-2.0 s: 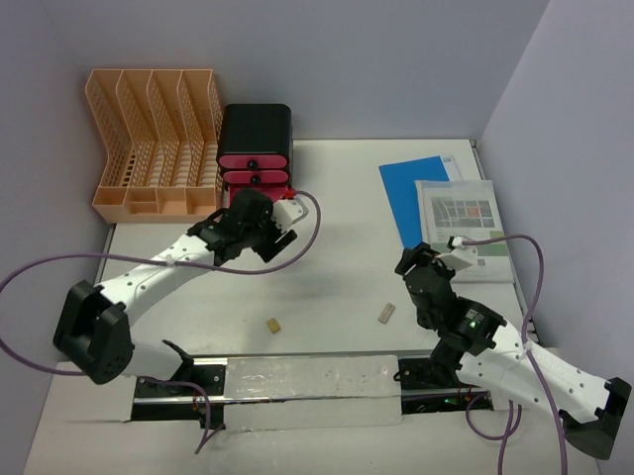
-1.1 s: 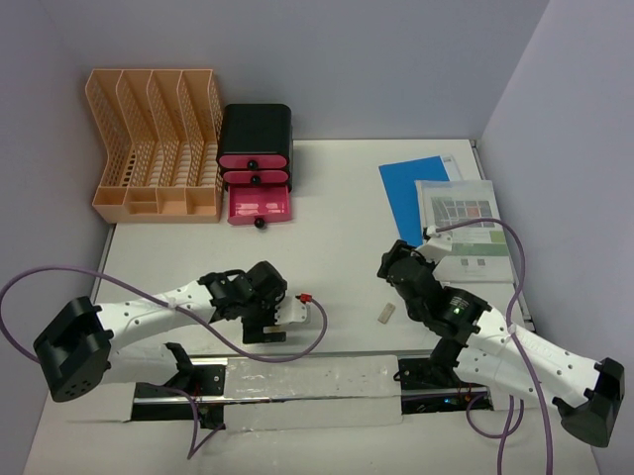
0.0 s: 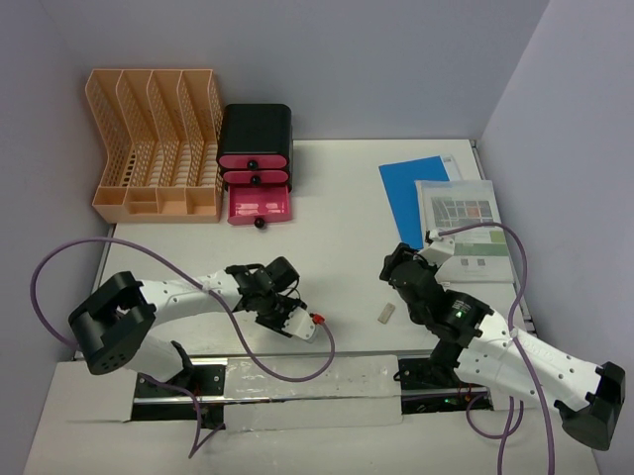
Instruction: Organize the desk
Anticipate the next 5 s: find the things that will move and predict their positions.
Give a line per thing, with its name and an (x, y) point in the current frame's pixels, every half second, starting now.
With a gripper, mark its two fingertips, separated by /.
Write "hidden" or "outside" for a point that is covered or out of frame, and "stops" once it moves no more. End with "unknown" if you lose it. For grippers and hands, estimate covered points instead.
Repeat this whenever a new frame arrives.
robot's left gripper: (287, 316)/(280, 327) (279, 303)/(268, 329) (285, 304)/(276, 326) (284, 310)/(281, 320) (274, 295)/(274, 304) (258, 198)/(265, 204) (247, 198)/(255, 202) (241, 197)/(256, 205) (221, 171)/(243, 182) (154, 243)/(178, 249) (141, 257)/(167, 260)
robot's right gripper: (388, 257)/(408, 263) (388, 257)/(409, 263) (389, 257)/(410, 263) (391, 257)/(411, 264) (392, 256)/(413, 263) (392, 257)/(413, 264) (383, 266)/(403, 273) (379, 282)/(400, 290) (384, 307)/(400, 312) (379, 303)/(384, 303) (265, 196)/(269, 192)

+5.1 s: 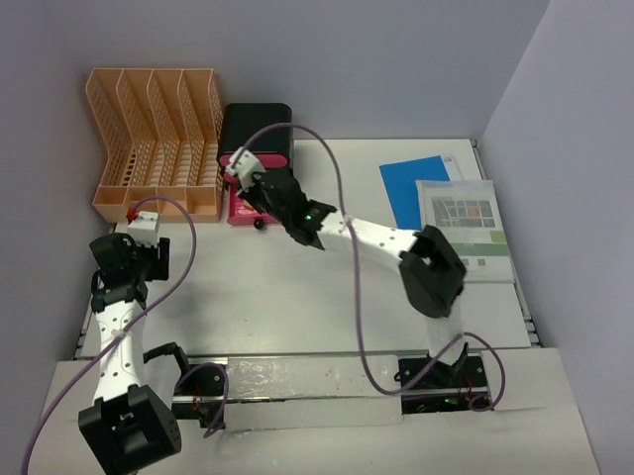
robot's left gripper: (141, 257)/(166, 260) (141, 260)/(164, 261) (141, 261)/(164, 263) (141, 260)/(164, 262) (139, 258)/(164, 261) (137, 261)/(169, 265) (138, 262)/(170, 265) (141, 263)/(172, 267) (144, 265)/(174, 268) stops
robot's right gripper: (246, 187)/(250, 183) (253, 202)/(256, 197) (262, 208)/(269, 192) (260, 197)/(270, 181) (244, 223)/(261, 217) (242, 212)/(268, 219) (249, 222)/(267, 236) (249, 214)/(262, 231) (251, 195)/(265, 210) (245, 181)/(260, 194) (241, 183)/(266, 182)

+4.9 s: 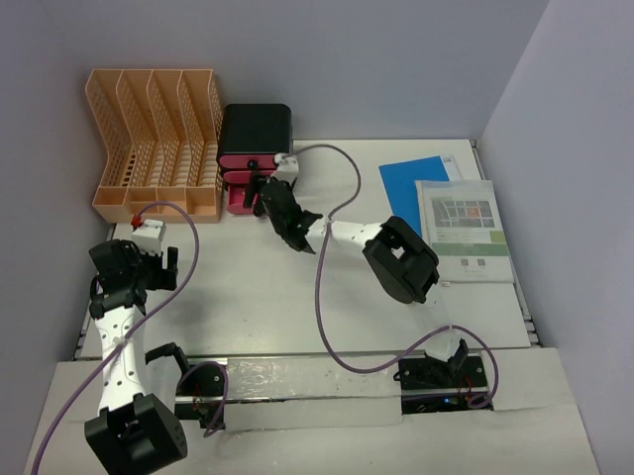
pink drawer with black knob: (259, 195) (259, 195) (259, 195) (259, 194) (259, 186) (263, 181) stops
robot's left gripper: (147, 266)/(177, 270) (158, 249)/(184, 258) (224, 224)/(240, 243) (240, 216)/(252, 232) (241, 199)/(255, 214) (245, 190)/(262, 208) (242, 205)/(259, 224) (281, 204)/(294, 225) (280, 188)/(295, 208) (278, 205)/(294, 225) (277, 207)/(294, 228)
robot's right gripper: (246, 188)/(269, 189) (263, 210)/(283, 205) (301, 224)/(323, 220) (330, 219)/(355, 218) (348, 219)/(373, 220) (356, 221)/(382, 223) (359, 224)/(385, 226) (369, 226)/(394, 229) (379, 229)/(405, 234) (404, 221)/(431, 223) (425, 266)/(447, 257)

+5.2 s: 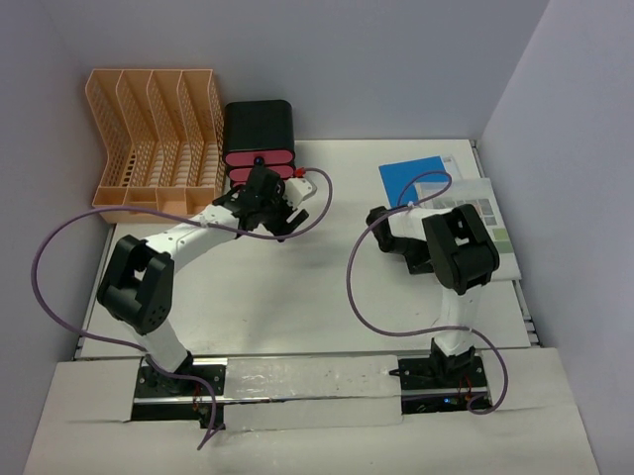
translucent document pouch: (468, 230) (454, 221) (440, 212) (427, 203) (352, 220) (344, 219) (340, 221) (340, 227) (334, 225) (310, 194) (217, 109)
robot's left gripper: (277, 210)/(293, 231) (276, 209)/(292, 230) (272, 212)/(289, 234) (275, 211)/(292, 233) (292, 202)/(313, 218) (279, 211)/(305, 217) (288, 236)/(313, 230) (297, 233)/(319, 225) (312, 229)/(312, 229) (300, 184)/(300, 184) (156, 94)/(156, 94)
robot's right gripper: (435, 269)/(457, 258) (443, 264)/(459, 249) (446, 259)/(446, 259) (425, 230)/(425, 230) (371, 242)/(371, 242) (343, 247)/(343, 247) (333, 250)/(333, 250) (329, 254)/(329, 254) (316, 274)/(317, 273) (321, 267)/(350, 260) (340, 265)/(370, 259)

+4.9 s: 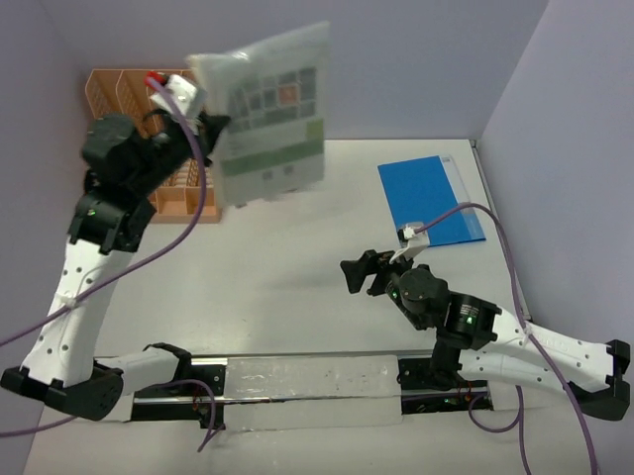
translucent document pouch: (267, 117) (90, 89) (98, 88) (98, 88) (119, 104) (129, 112) (134, 118) stops
blue folder: (431, 202) (431, 202) (431, 202) (431, 202) (431, 202) (431, 202) (431, 202) (431, 201) (429, 198) (424, 191) (417, 176)
robot's left gripper: (228, 115)/(228, 115) (75, 93)/(75, 93) (76, 90)/(76, 90) (79, 88)/(79, 88) (115, 116)/(115, 116) (125, 125)/(126, 125) (107, 130)/(140, 128) (109, 136)/(144, 134) (113, 135)/(146, 134) (114, 137)/(148, 136) (114, 143)/(149, 142)
robot's right gripper: (342, 262)/(371, 257) (332, 270)/(363, 261) (334, 269)/(366, 258) (336, 265)/(368, 253) (334, 262)/(366, 250) (344, 250)/(379, 242) (413, 222)/(435, 241) (460, 226)/(463, 248) (468, 221)/(468, 236) (465, 209)/(465, 219) (442, 168)/(443, 179)

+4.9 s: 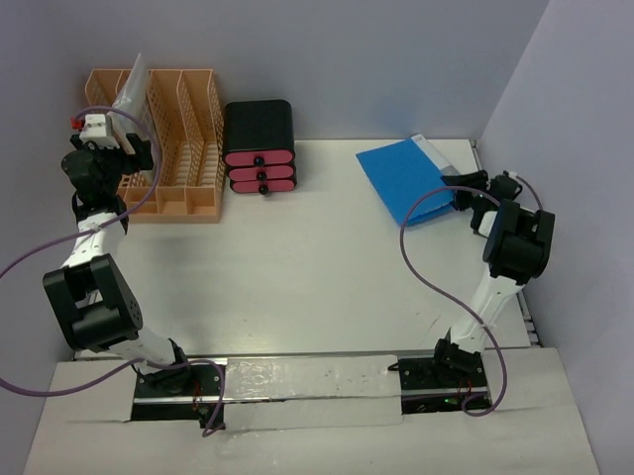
blue folder: (415, 179) (422, 168) (410, 157) (370, 214) (353, 245) (350, 252) (340, 260) (337, 263) (330, 263) (304, 221) (201, 108)
robot's left gripper: (114, 141)/(149, 141) (115, 147)/(150, 148) (143, 148)/(174, 164) (213, 179)/(227, 216) (293, 226)/(287, 269) (308, 231)/(306, 272) (294, 216)/(293, 261) (305, 228)/(301, 271) (323, 252)/(323, 254) (299, 220)/(301, 223) (203, 102)/(207, 103)
robot's right gripper: (442, 177)/(443, 188) (445, 162)/(445, 162) (417, 153)/(417, 153) (381, 216)/(381, 216) (350, 253)/(350, 252) (338, 255)/(338, 254) (344, 259)/(344, 259) (344, 262)/(344, 262) (347, 259)/(347, 259) (388, 224)/(419, 203) (398, 226)/(430, 209)

